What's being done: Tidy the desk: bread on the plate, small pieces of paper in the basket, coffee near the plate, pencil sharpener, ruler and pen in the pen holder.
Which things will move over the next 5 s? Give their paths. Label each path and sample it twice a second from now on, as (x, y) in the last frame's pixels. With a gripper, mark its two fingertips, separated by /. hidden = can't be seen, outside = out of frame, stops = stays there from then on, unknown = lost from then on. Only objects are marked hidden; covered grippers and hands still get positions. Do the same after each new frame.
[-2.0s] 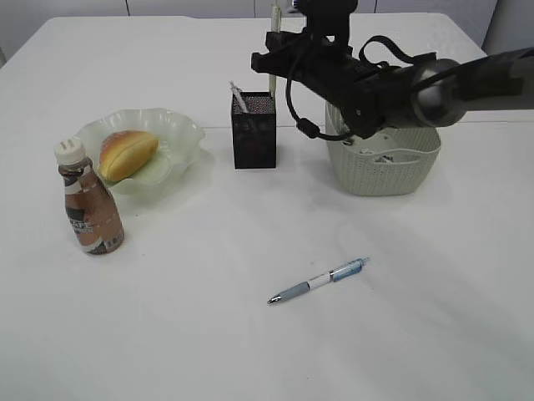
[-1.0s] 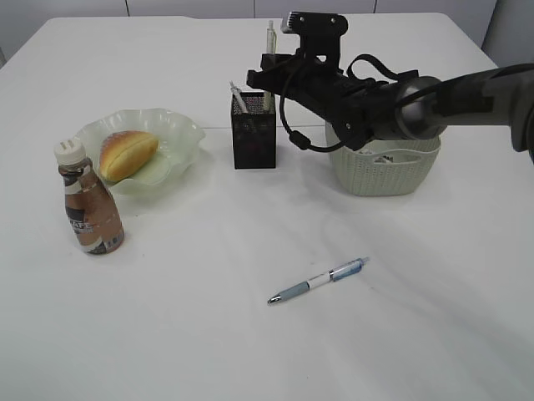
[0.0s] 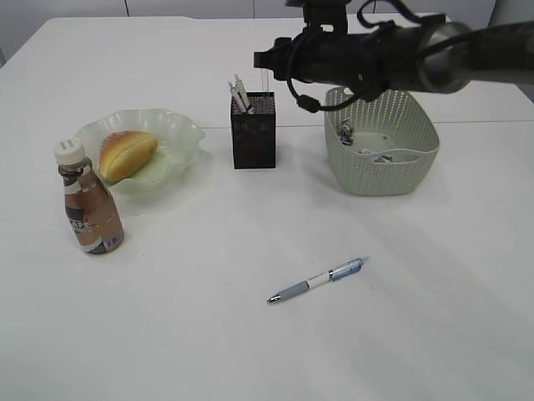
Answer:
robot's left gripper: outside outside outside outside (14, 186)/(43, 198) (75, 184)/(103, 198) (173, 155)/(195, 169) (278, 208)/(298, 228) (297, 236)/(315, 257) (340, 250)/(359, 268) (332, 281)/(349, 300)
robot's right gripper: (274, 60)/(295, 59) (356, 64)/(375, 62) (359, 108)/(398, 104) (336, 100)/(377, 101) (387, 98)/(435, 101) (496, 211)/outside (527, 271)/outside outside outside outside outside

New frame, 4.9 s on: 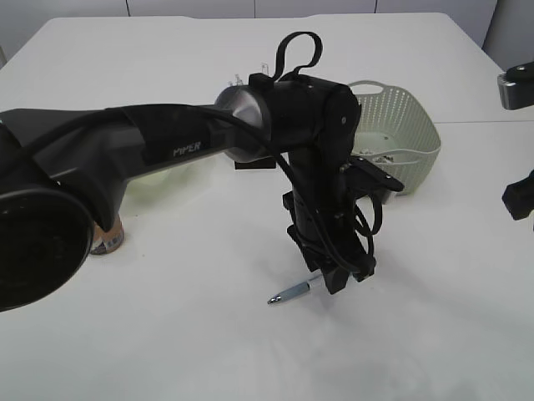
blue and white pen: (319, 281) (319, 281) (318, 279) (322, 265) (330, 224) (307, 189) (293, 142) (252, 66) (255, 47) (269, 50) (250, 53)
robot's left gripper: (333, 277)/(350, 296) (327, 286)/(343, 306) (324, 287)/(334, 301) (327, 286)/(330, 290) (351, 213)/(355, 216) (312, 204)/(317, 206) (307, 153)/(311, 155) (274, 52)/(279, 53) (276, 33)/(280, 33) (280, 56)/(284, 57) (260, 60)/(265, 60)

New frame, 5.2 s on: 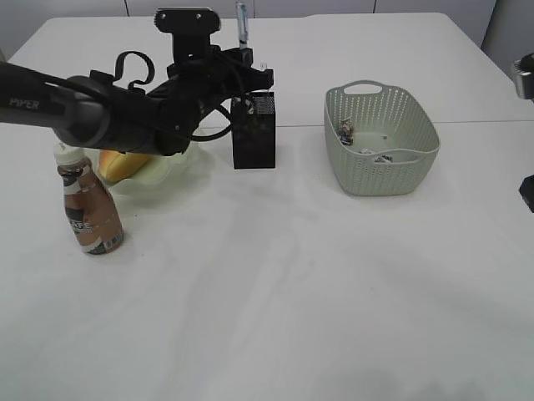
blue and white pen: (244, 53) (256, 70) hidden hidden hidden (258, 121) stops
robot's left gripper: (262, 57)/(267, 57) (271, 78)/(276, 78) (273, 78)/(278, 78) (272, 83)/(281, 83) (267, 89)/(287, 90) (252, 36)/(273, 38) outside outside outside outside outside
robot's right gripper: outside outside outside outside outside outside outside (525, 239)/outside outside outside outside

